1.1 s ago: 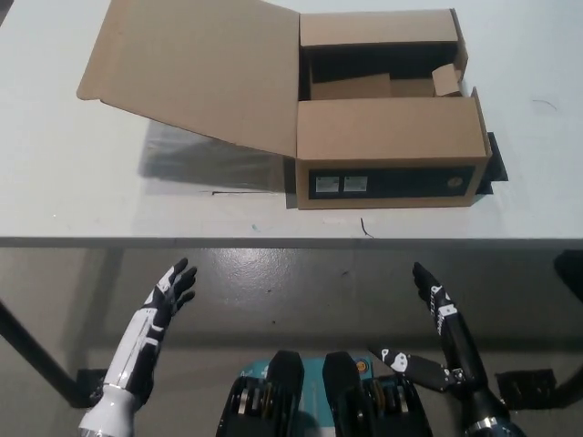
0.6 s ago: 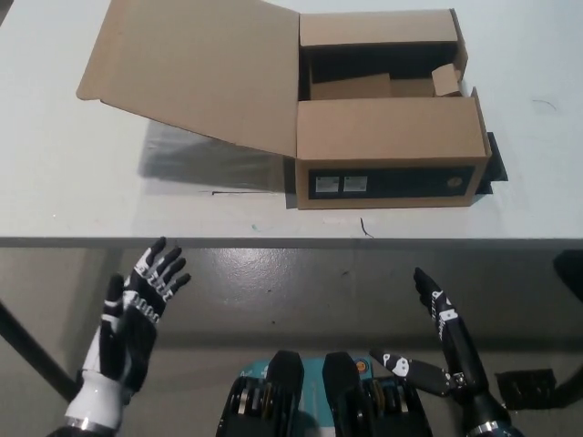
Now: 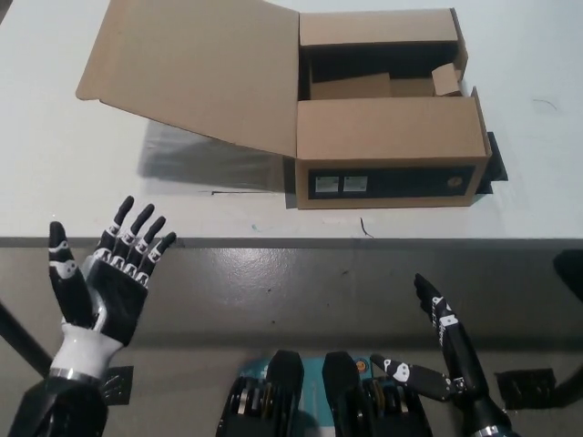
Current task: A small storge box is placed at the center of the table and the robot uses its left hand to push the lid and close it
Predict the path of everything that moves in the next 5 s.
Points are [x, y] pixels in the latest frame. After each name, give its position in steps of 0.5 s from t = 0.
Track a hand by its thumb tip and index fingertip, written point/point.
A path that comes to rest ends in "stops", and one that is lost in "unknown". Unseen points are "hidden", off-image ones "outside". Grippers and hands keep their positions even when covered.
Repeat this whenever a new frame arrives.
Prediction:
brown cardboard box lid: [199, 66] [199, 66] [199, 66] [199, 66] [199, 66] [198, 64] [214, 55] [283, 44] [375, 62] [401, 79] [399, 74]
left robot hand: [56, 223]/[130, 198] [36, 200]/[129, 172] [38, 176]/[140, 147] [59, 167]/[158, 142] [80, 155]/[173, 139] [91, 123]/[179, 118] [102, 78]/[187, 81] [165, 24]/[246, 33] [302, 39]/[352, 56] [384, 106]/[400, 103] [363, 191]/[387, 143]
right robot hand: [371, 357]/[417, 275] [370, 357]/[417, 275] [369, 356]/[417, 273] [368, 354]/[418, 271] [368, 352]/[418, 269] [368, 350]/[419, 267] [369, 347]/[420, 264] [370, 347]/[421, 265] [370, 347]/[421, 266] [369, 343]/[419, 261] [368, 339]/[418, 255]

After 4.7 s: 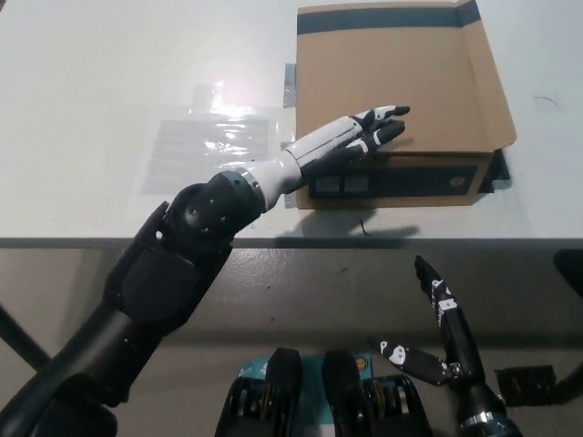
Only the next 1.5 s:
left robot hand: [403, 126]/[409, 108] [336, 234]/[372, 167] [234, 296]/[257, 239] [227, 331]/[230, 273]

